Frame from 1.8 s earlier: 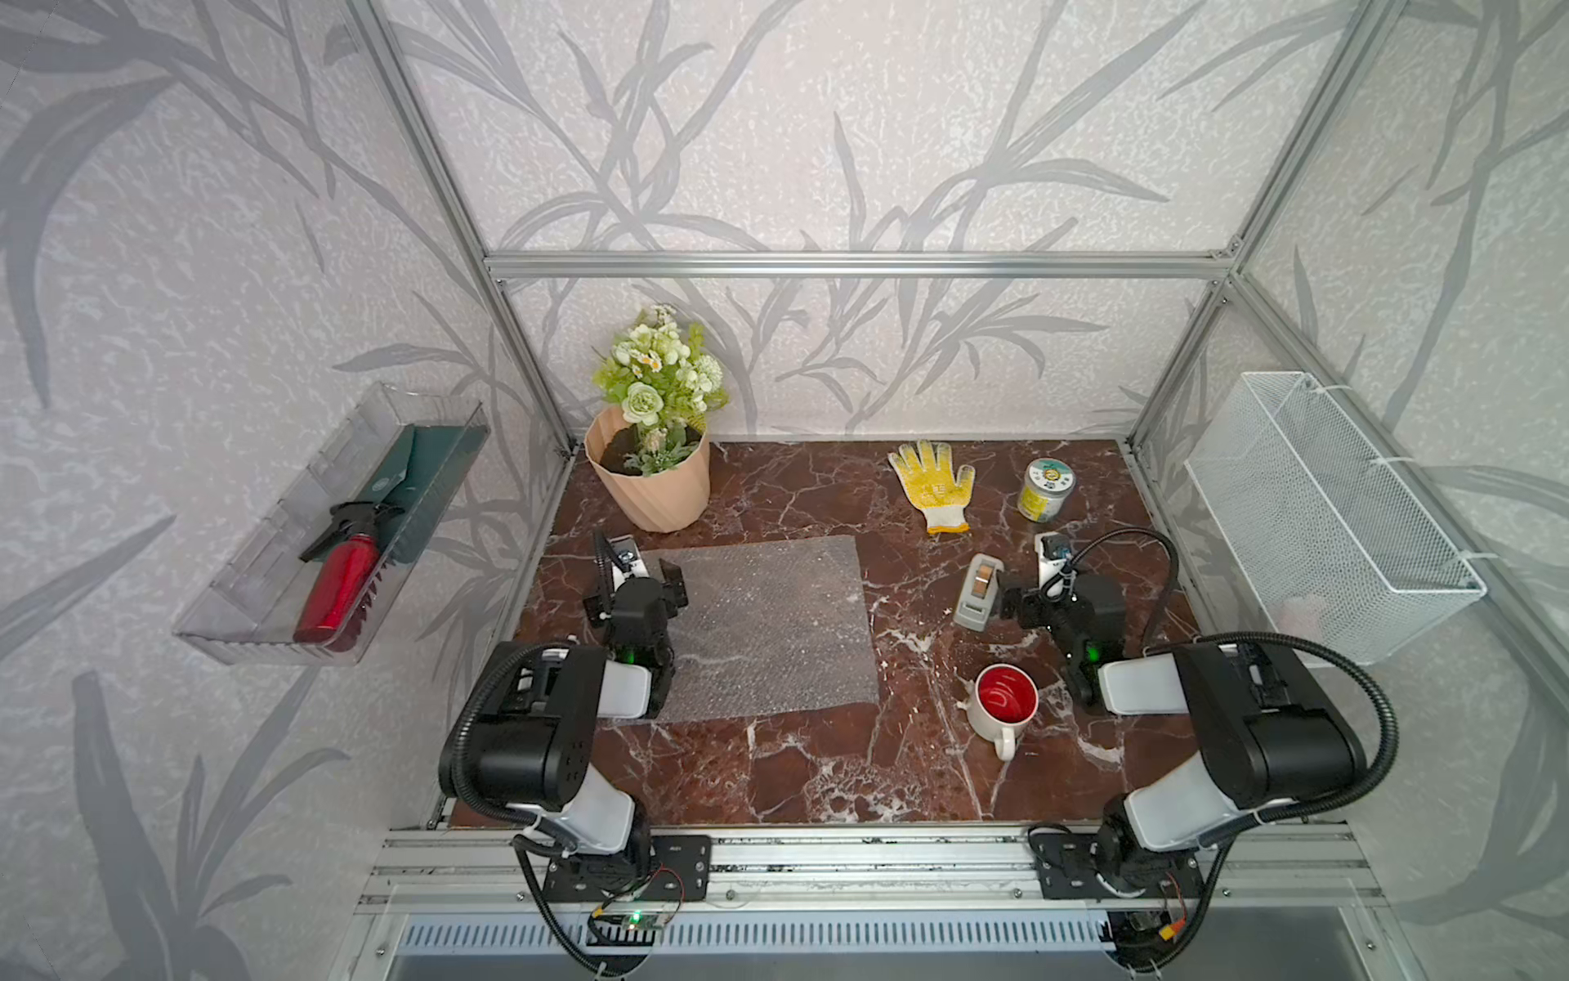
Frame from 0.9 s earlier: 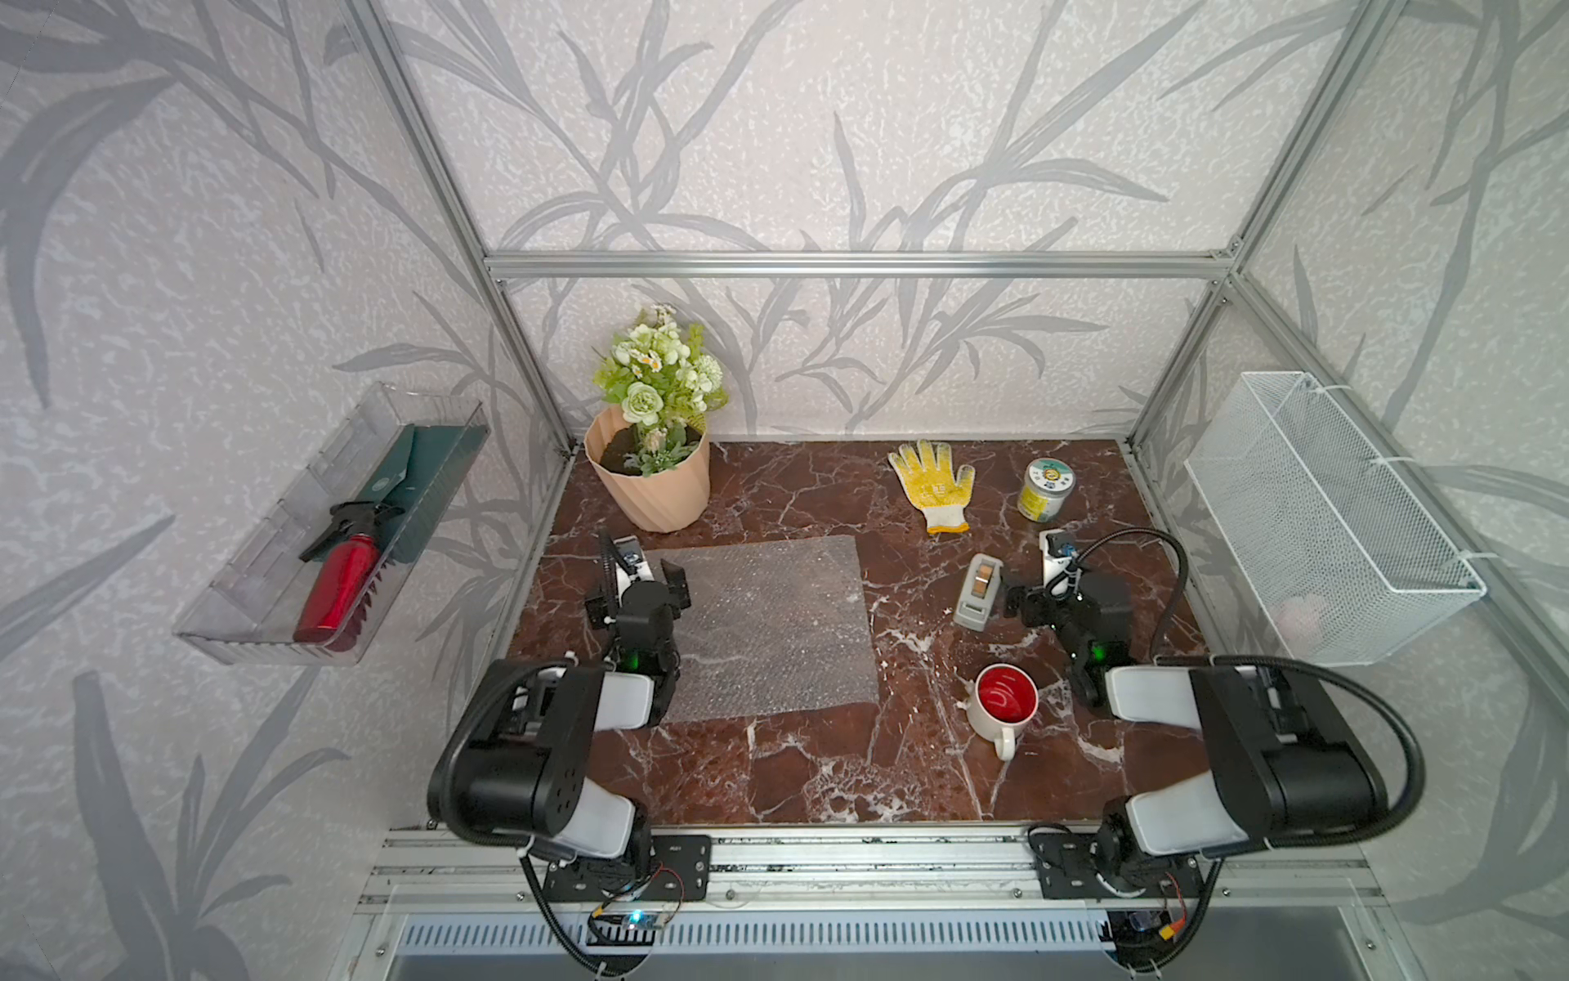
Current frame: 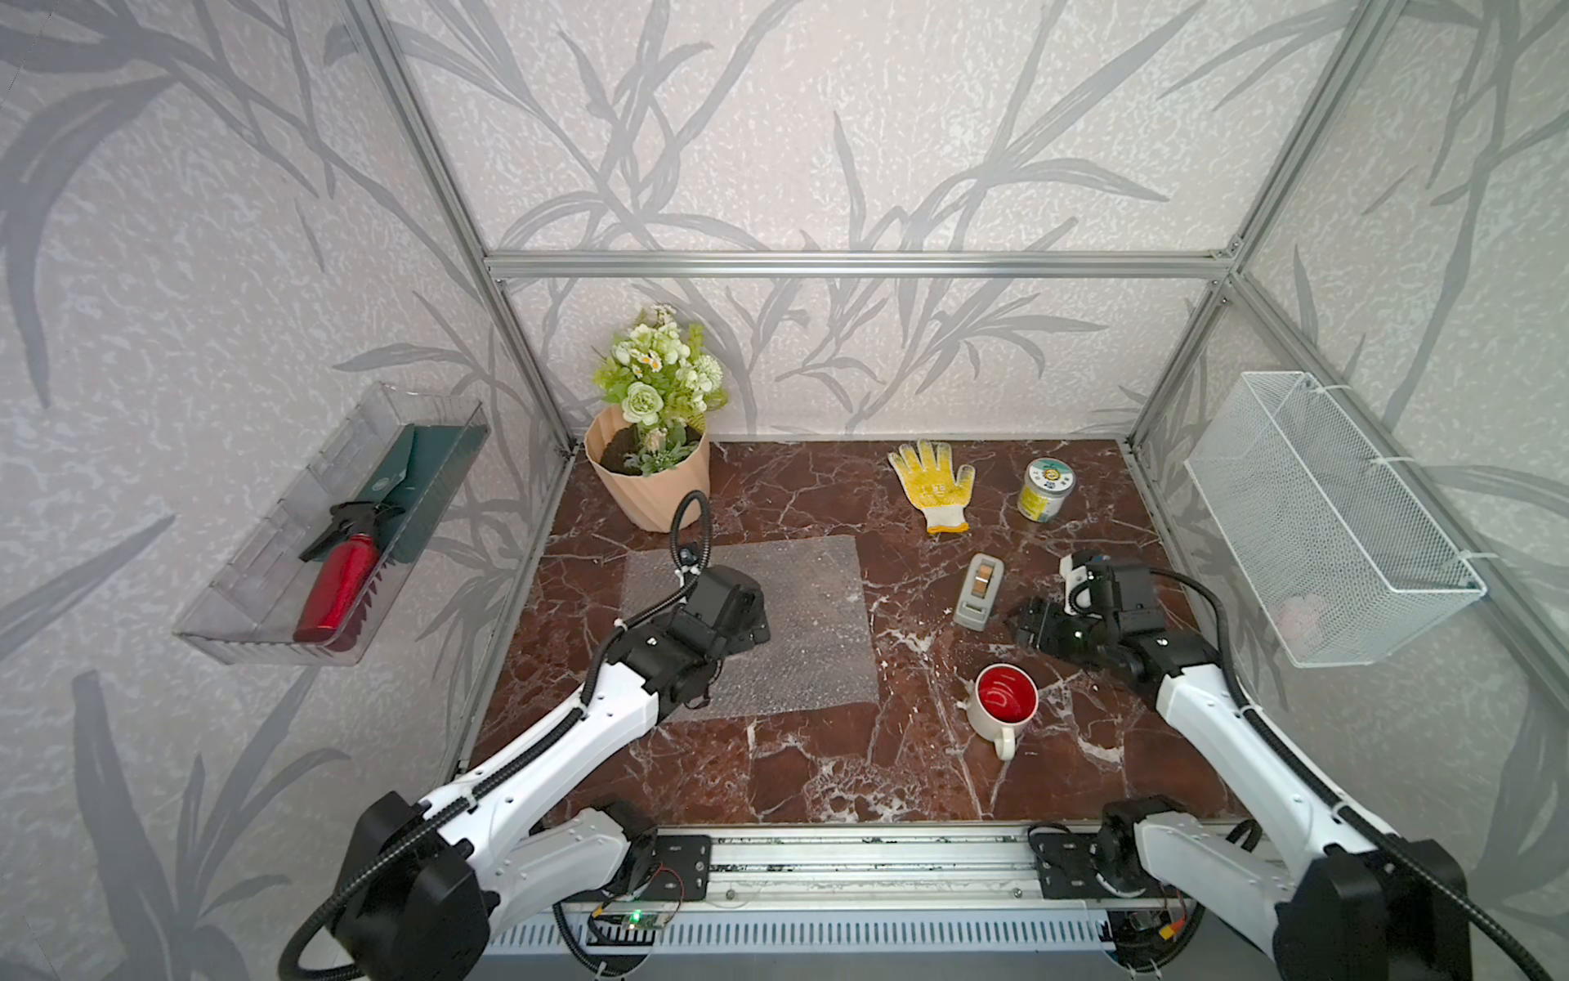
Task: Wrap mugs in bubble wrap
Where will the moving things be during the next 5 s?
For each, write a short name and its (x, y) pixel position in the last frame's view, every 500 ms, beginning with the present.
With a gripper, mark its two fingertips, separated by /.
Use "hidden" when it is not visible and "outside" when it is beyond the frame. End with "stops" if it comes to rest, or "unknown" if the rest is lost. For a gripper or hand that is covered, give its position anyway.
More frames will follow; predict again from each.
white mug with red interior: (1003, 706) (1003, 706) (1003, 705) (992, 688) (954, 655) hidden hidden hidden hidden (733, 620) (733, 620)
robot's left gripper: (685, 623)/(749, 605) (725, 640)/(789, 631) (721, 642)/(784, 632) (691, 655)/(757, 639) (626, 656)/(687, 619) (590, 663)/(638, 610) (592, 664)/(640, 612) (595, 665)/(643, 613) (592, 667)/(640, 615) (598, 664)/(647, 614) (664, 623)/(716, 592)
robot's right gripper: (1004, 618)/(1049, 634) (1003, 720)/(1049, 723) (997, 732)/(1020, 734) (1009, 732)/(1021, 733) (861, 665)/(872, 662) (722, 644)/(733, 641) (725, 647)/(736, 645) (729, 646)/(739, 644) (715, 643)/(744, 640) (764, 642)/(801, 635) (880, 673)/(904, 681)

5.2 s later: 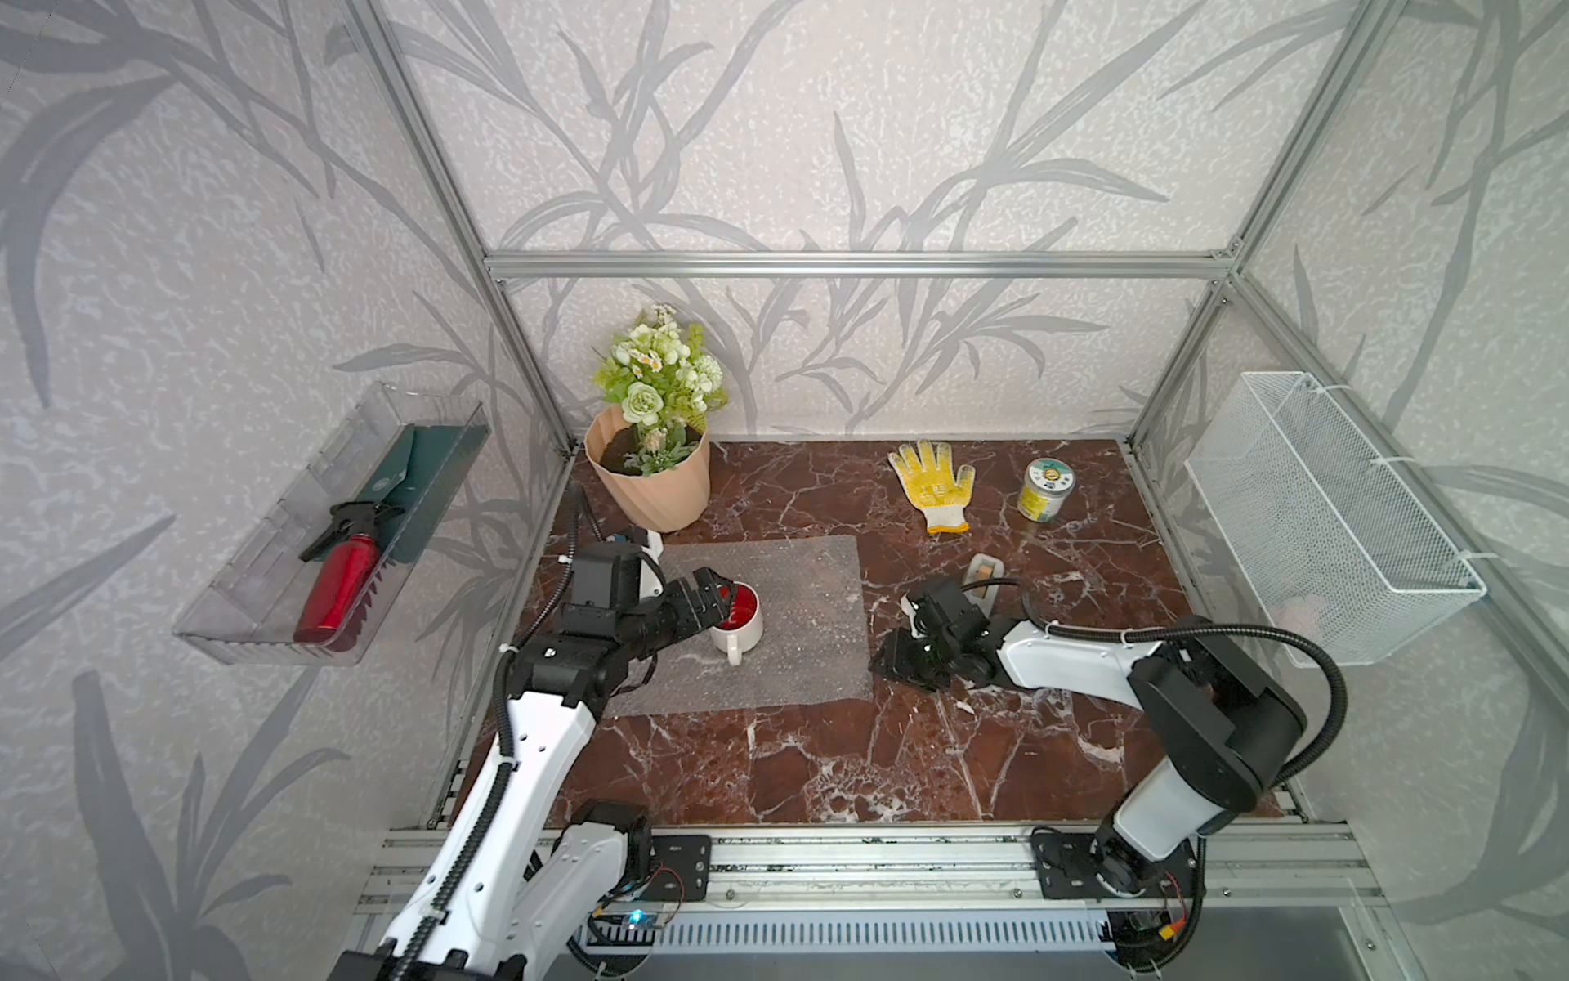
white mug with red interior: (733, 620) (733, 620) (767, 625) (824, 638) stops
bubble wrap sheet: (740, 625) (740, 625) (772, 633) (824, 643) stops
robot's left gripper: (680, 613)/(733, 586) (682, 606)/(734, 580) (683, 613)/(736, 586) (709, 644)/(763, 619) (709, 618)/(761, 593) (751, 613)/(803, 600) (766, 608)/(818, 600) (765, 608)/(818, 601) (760, 605)/(813, 598) (759, 617)/(804, 608) (757, 626)/(799, 615)
robot's right gripper: (870, 666)/(890, 674) (846, 656)/(857, 662) (886, 651)/(888, 652) (937, 686)/(958, 692) (916, 561)/(939, 562) (934, 565)/(957, 563) (929, 570)/(950, 568) (932, 572)/(946, 571) (935, 572)/(937, 572) (913, 561)/(915, 560) (853, 608)/(855, 608)

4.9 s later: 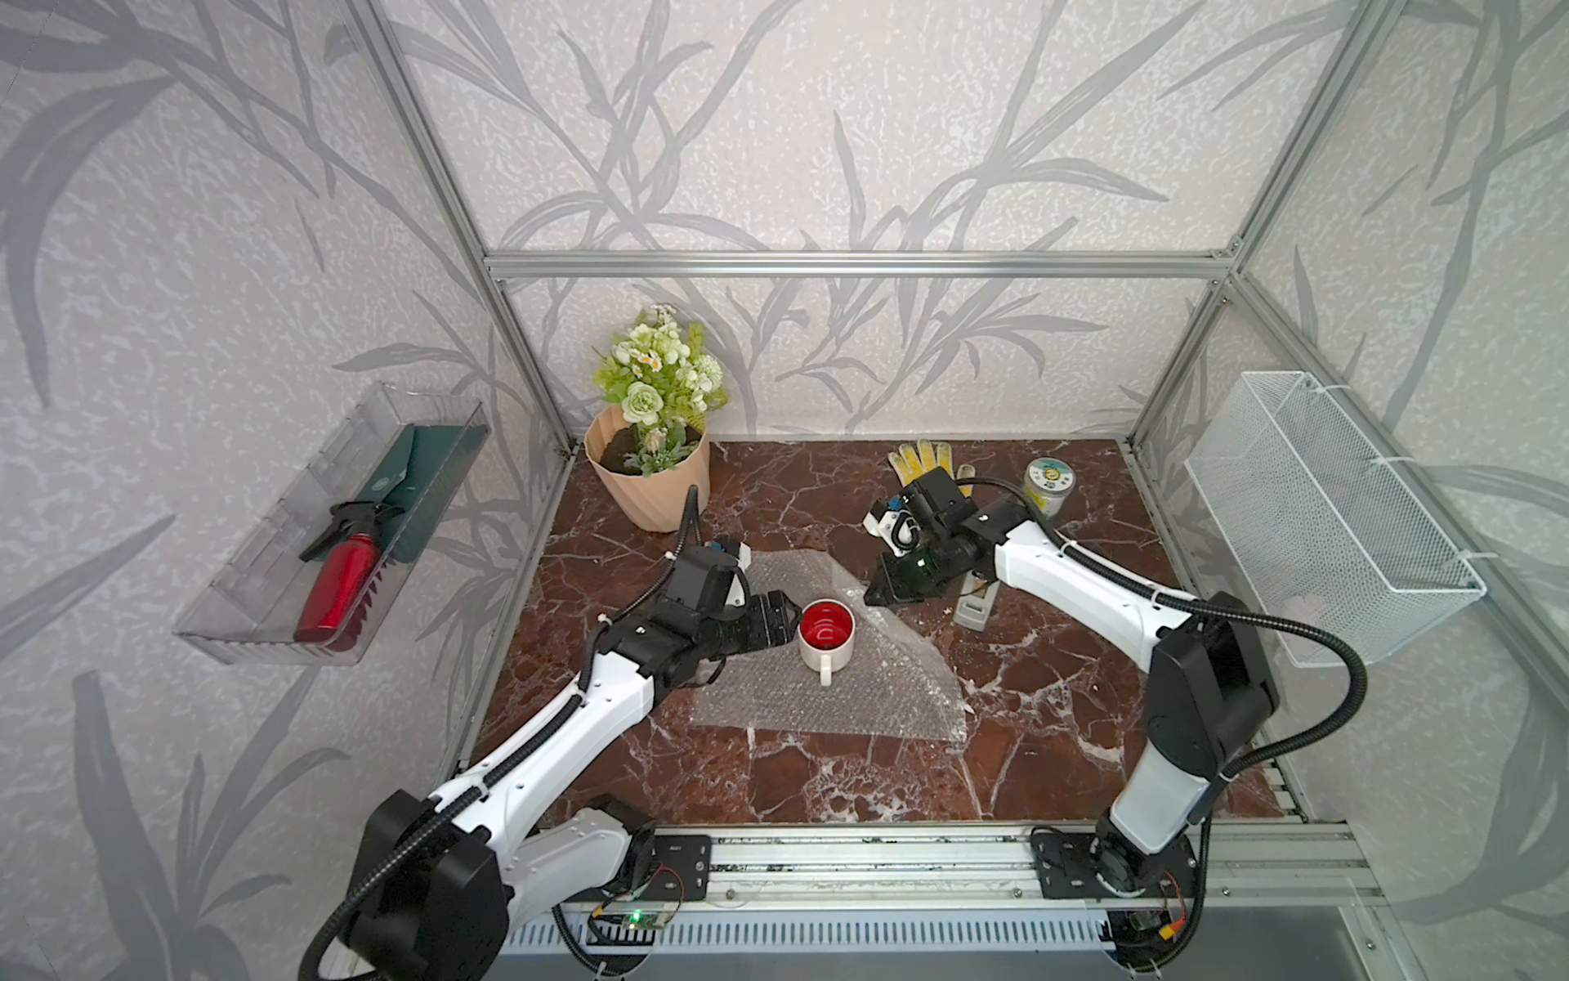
robot's right gripper: (865, 601)/(867, 601) (824, 629)/(825, 629) (823, 638)/(825, 638) (821, 639)/(823, 639) (822, 640)/(823, 640) (821, 641)/(823, 640) (818, 638)/(834, 637) (904, 652)/(931, 647) (960, 730)/(987, 727) (953, 724)/(974, 723) (946, 708)/(948, 708)

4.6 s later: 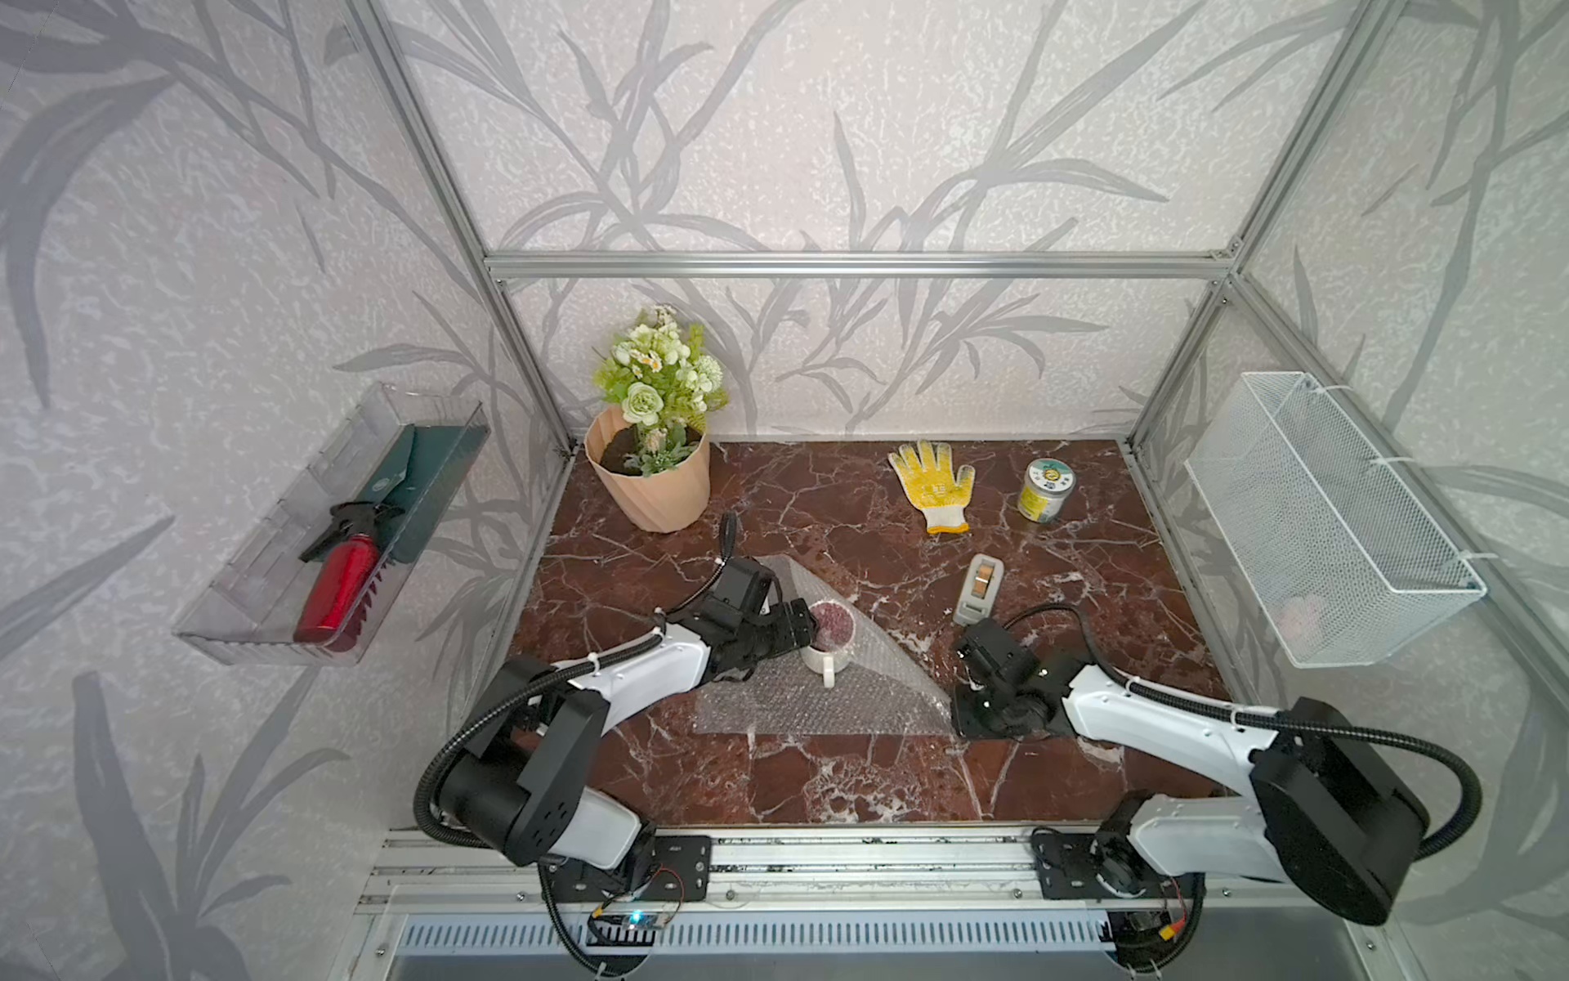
bubble wrap sheet: (811, 655) (799, 654) (787, 653) (780, 652) stops
robot's right gripper: (953, 722)/(968, 722) (933, 695)/(934, 695) (862, 642)/(863, 642) (822, 619)/(823, 620) (818, 620)/(820, 620) (814, 623)/(816, 623) (813, 623)/(816, 624) (802, 613)/(813, 614) (836, 591)/(859, 589) (839, 631)/(873, 626) (825, 630)/(860, 624)

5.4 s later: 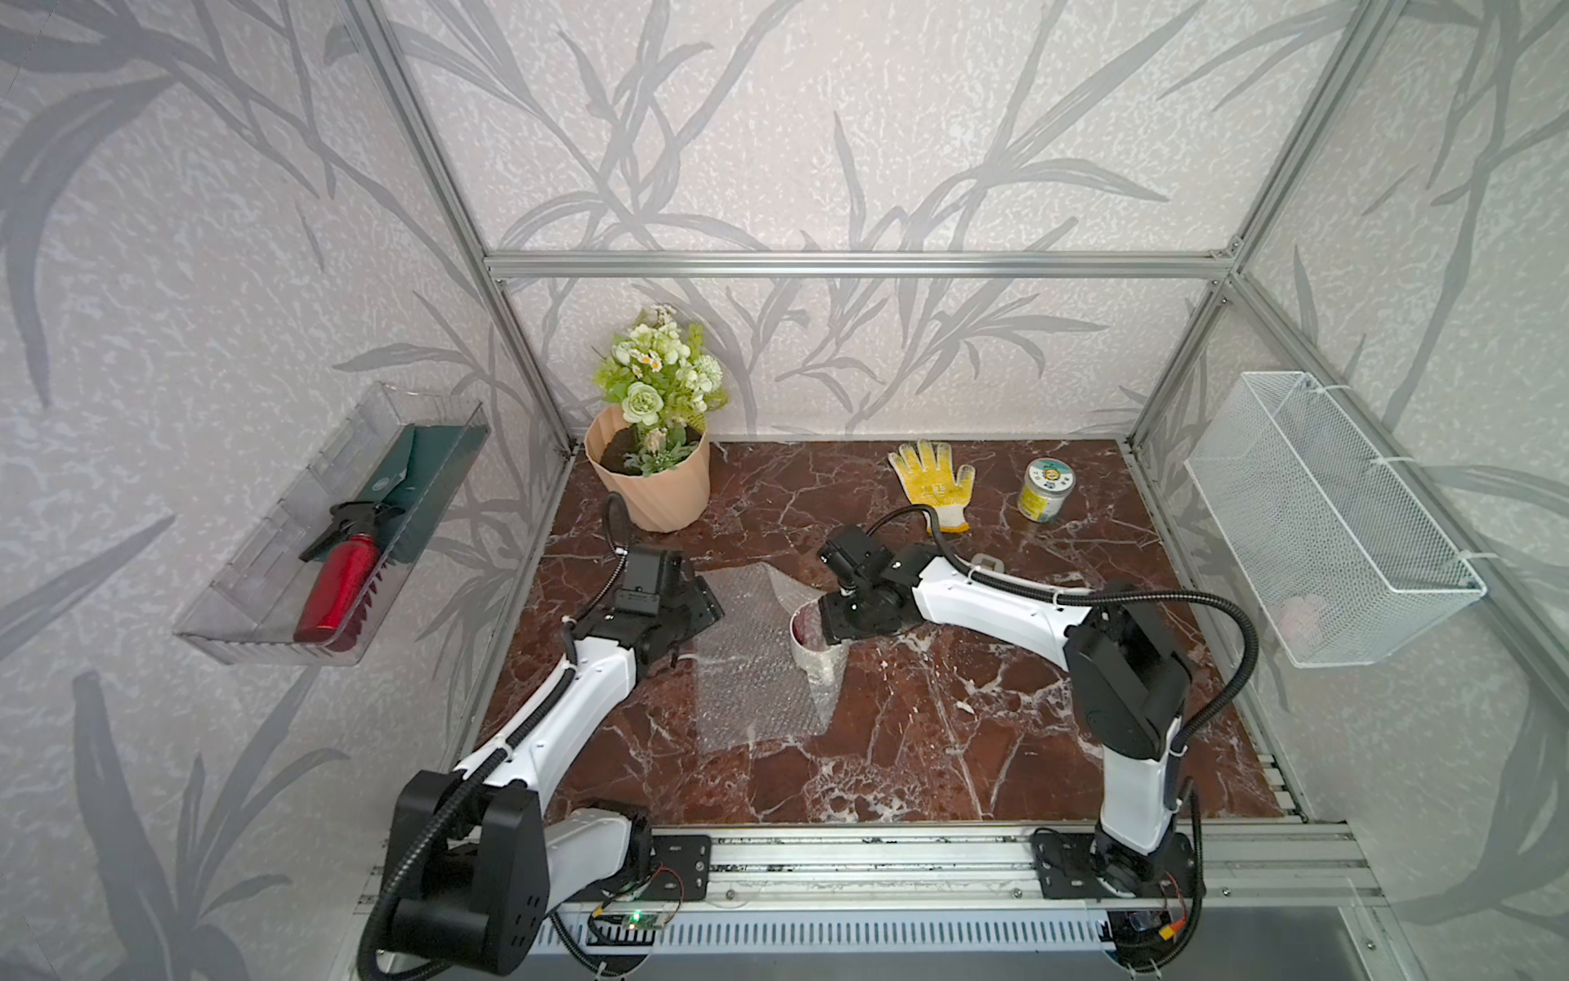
bubble wrap sheet: (767, 655) (767, 655) (767, 655) (767, 655) (770, 646) (778, 637) (789, 633) stops
robot's left gripper: (677, 623)/(715, 599) (679, 668)/(714, 644) (683, 749)/(713, 727) (705, 733)/(713, 727) (727, 692)/(728, 692) (772, 635)/(773, 634) (802, 603)/(803, 602) (809, 606)/(810, 605) (815, 617)/(816, 617) stops

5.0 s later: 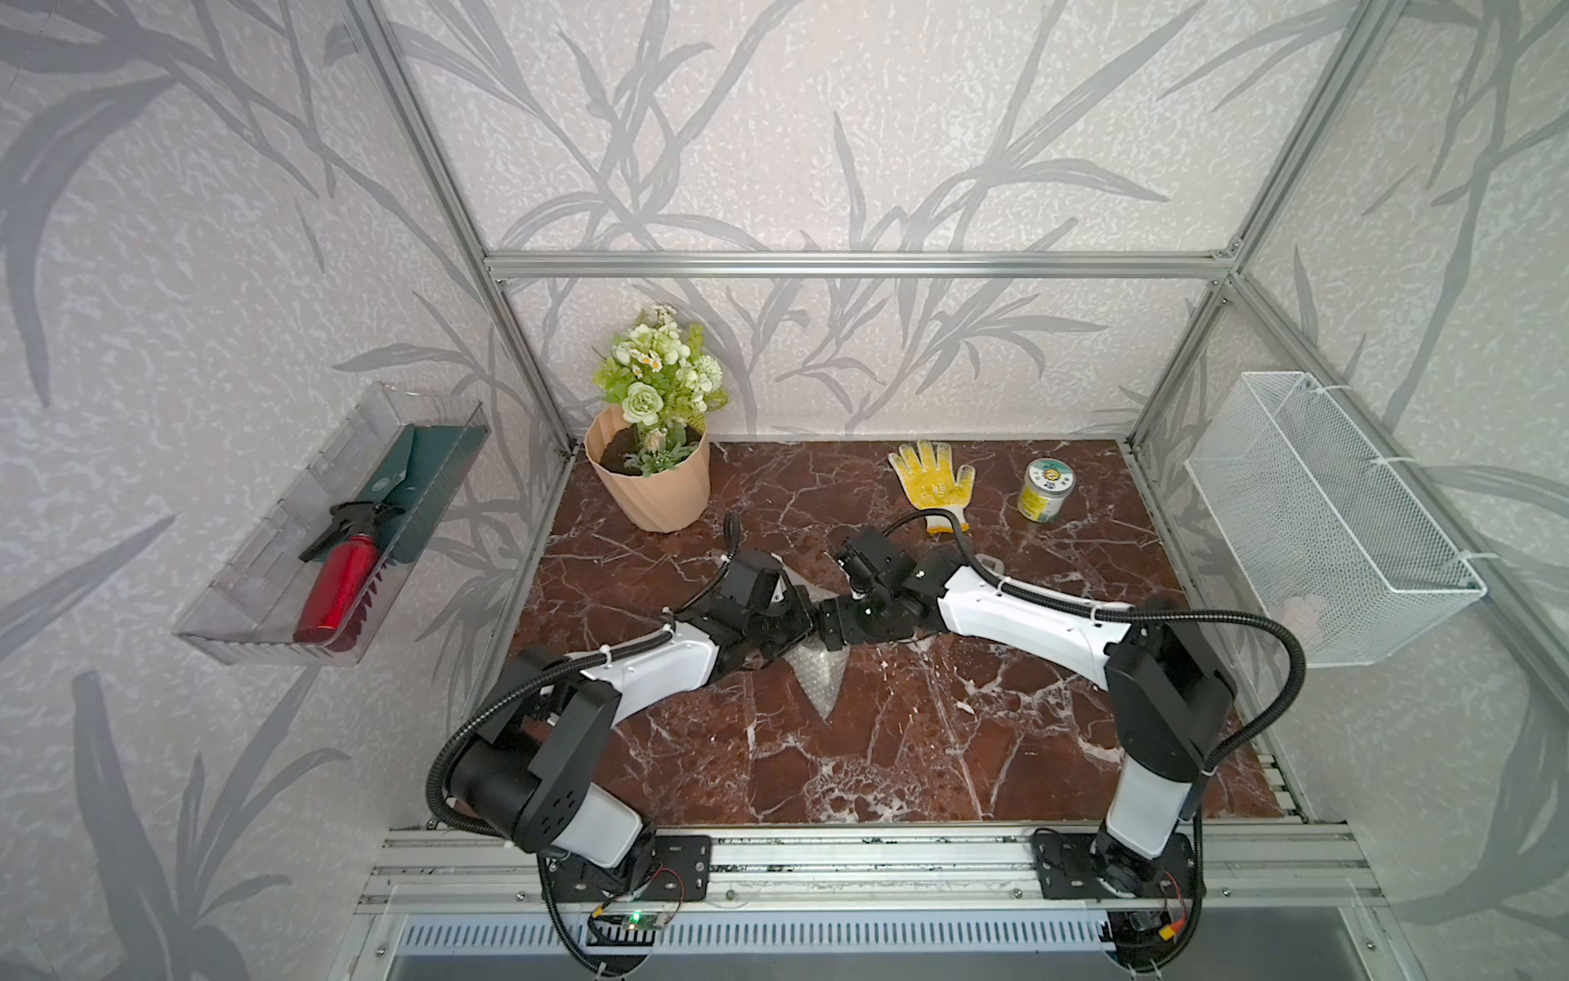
bubble wrap sheet: (794, 630) (792, 630) (790, 625) (789, 623) (789, 623) (790, 622) (791, 618) (799, 622) (811, 629) (821, 630) (826, 632)
robot's left gripper: (821, 618)/(821, 617) (820, 617)/(821, 616) (761, 589)/(781, 574) (691, 608)/(712, 585) (704, 590)/(721, 571) (716, 576)/(719, 572) (722, 543)/(723, 543) (765, 567)/(766, 566) (808, 613)/(809, 613) (821, 625)/(822, 625) (823, 626)/(823, 626)

